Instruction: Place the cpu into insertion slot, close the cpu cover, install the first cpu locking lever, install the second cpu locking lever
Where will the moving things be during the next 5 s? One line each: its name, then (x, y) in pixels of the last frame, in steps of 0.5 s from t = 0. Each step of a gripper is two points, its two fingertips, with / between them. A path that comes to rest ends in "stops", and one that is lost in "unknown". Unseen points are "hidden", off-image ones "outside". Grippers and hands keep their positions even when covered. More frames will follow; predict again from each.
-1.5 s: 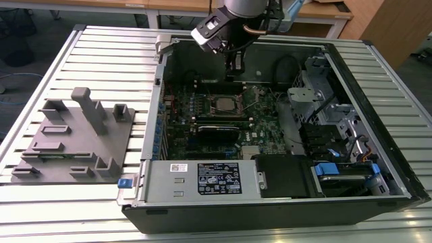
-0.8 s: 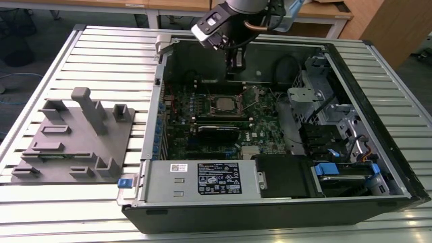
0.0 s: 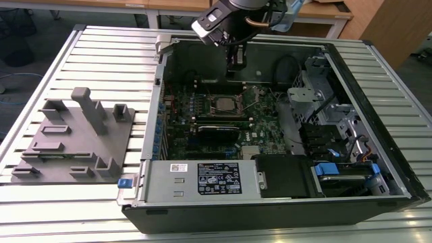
gripper: (229, 82)/(229, 82) (230, 81)/(230, 81) (230, 79)/(230, 79) (230, 78)/(230, 78) (231, 77)/(231, 77) (231, 75)/(231, 75) (231, 74)/(231, 74) (231, 73)/(231, 72) (232, 71)/(232, 71) stops

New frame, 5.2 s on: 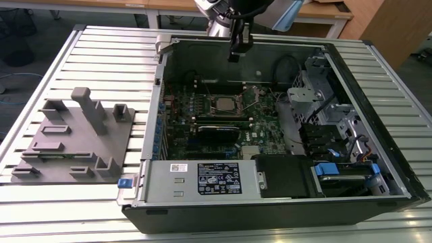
gripper: (233, 68)/(232, 67) (233, 66)/(233, 66) (233, 65)/(233, 65) (233, 63)/(233, 63) (234, 62)/(234, 61) (234, 60)/(234, 60) (234, 58)/(234, 58) stops

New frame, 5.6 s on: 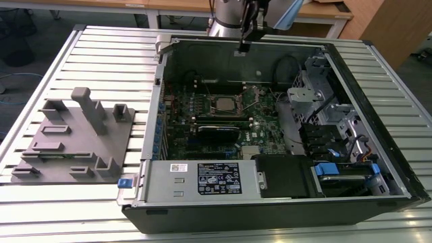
gripper: (242, 58)/(242, 58) (246, 58)/(246, 58) (247, 59)/(246, 58) (247, 60)/(247, 60) (247, 60)/(247, 60) (247, 62)/(247, 62) (247, 63)/(247, 63) (247, 65)/(247, 65) (247, 67)/(247, 67) (247, 67)/(247, 67) (247, 71)/(247, 70)

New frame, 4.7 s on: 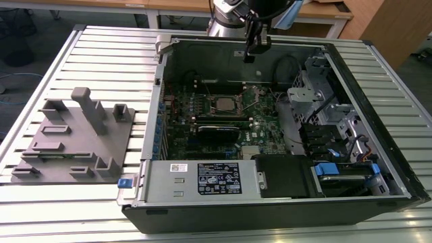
gripper: (247, 68)/(247, 68) (246, 71)/(246, 71) (251, 72)/(251, 71) (260, 72)/(260, 72) (263, 72)/(263, 72) (262, 74)/(262, 74) (262, 76)/(262, 76) (266, 76)/(266, 76) (270, 77)/(270, 76) stops

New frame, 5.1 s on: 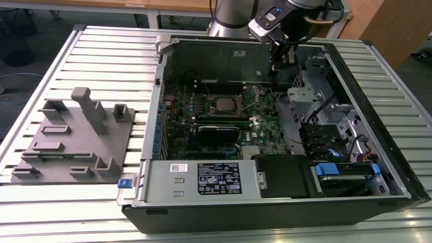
gripper: (270, 80)/(270, 80) (269, 82)/(269, 82) (268, 84)/(268, 84) (268, 85)/(268, 85) (269, 86)/(269, 86) (268, 87)/(268, 87) (268, 89)/(268, 89) (268, 91)/(268, 91) (267, 94)/(267, 93) stops

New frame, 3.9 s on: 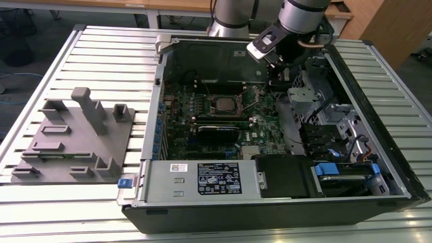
gripper: (267, 93)/(267, 93) (267, 94)/(267, 94) (267, 95)/(267, 95) (266, 97)/(266, 97) (265, 98)/(265, 98) (265, 99)/(265, 99) (265, 99)/(265, 99) (264, 99)/(263, 99) (262, 99)/(262, 99) (257, 99)/(257, 99) (250, 99)/(250, 99)

